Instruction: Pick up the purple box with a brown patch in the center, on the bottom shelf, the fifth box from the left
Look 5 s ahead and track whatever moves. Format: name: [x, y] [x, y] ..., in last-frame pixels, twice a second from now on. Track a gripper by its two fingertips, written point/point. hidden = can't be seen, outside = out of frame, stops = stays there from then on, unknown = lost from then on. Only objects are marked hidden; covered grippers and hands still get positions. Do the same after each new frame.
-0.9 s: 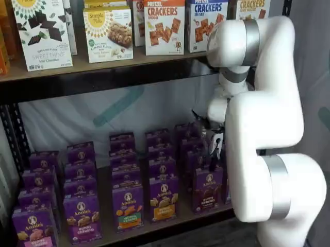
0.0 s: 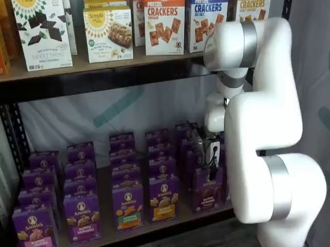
purple Annie's chocolate Bunny Grahams box: [208, 189] [208, 189] [208, 189] [208, 189] [208, 188] [208, 188] [208, 189] [207, 191] [206, 199] [204, 204] [200, 203]
gripper: [212, 180]/[207, 168] [213, 182]/[208, 170] [213, 182]/[208, 173] [212, 182]/[209, 174] [212, 181]/[209, 175] [211, 181]/[209, 175] [211, 181]/[209, 175] [211, 181]/[208, 176] [209, 187]/[207, 182] [207, 193]/[204, 187] [204, 192]/[202, 186]

